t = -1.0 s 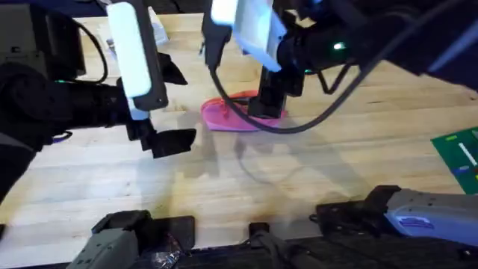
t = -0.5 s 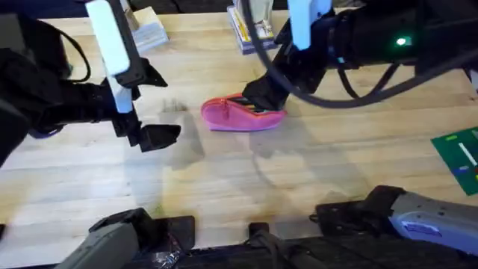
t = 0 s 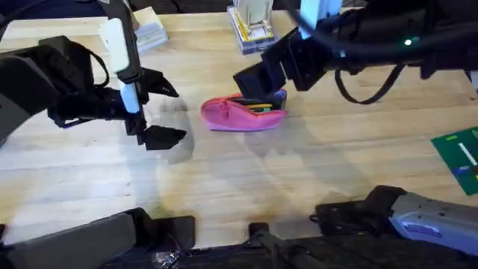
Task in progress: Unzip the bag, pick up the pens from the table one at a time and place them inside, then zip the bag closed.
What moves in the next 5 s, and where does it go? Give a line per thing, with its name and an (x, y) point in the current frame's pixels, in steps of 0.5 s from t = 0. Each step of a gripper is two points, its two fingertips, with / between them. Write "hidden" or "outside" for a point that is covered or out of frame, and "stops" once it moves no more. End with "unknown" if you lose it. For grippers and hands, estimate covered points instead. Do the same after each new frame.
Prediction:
robot's left gripper: (178, 94)/(187, 128) (181, 91)/(189, 124) (181, 91)/(189, 124) (181, 91)/(189, 124) (181, 91)/(189, 124) (181, 91)/(189, 124) (181, 91)/(189, 124) (181, 91)/(189, 124) (183, 90)/(192, 124) (192, 90)/(199, 124) (211, 90)/(215, 112)
robot's right gripper: (242, 75)/(277, 49) (228, 71)/(268, 70) (224, 74)/(264, 75) (203, 103)/(245, 106) (196, 116)/(236, 117) (196, 106)/(234, 107) (212, 102)/(220, 103) (223, 99)/(223, 99) (222, 85)/(223, 85) stops

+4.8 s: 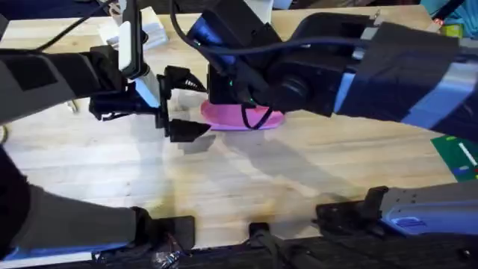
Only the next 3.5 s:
robot's left gripper: (206, 90)/(211, 122) (213, 101)/(214, 101) (214, 101)/(214, 101) (216, 101)/(216, 102) (216, 102)/(216, 102) (215, 101)/(215, 101) (211, 86)/(217, 115) (192, 66)/(205, 102)
robot's right gripper: (223, 85)/(223, 85) (223, 85)/(223, 85) (264, 89)/(264, 89) (304, 87)/(304, 87) (308, 105)/(308, 105) (304, 93)/(344, 96) (326, 69)/(373, 76) (328, 71)/(377, 72)

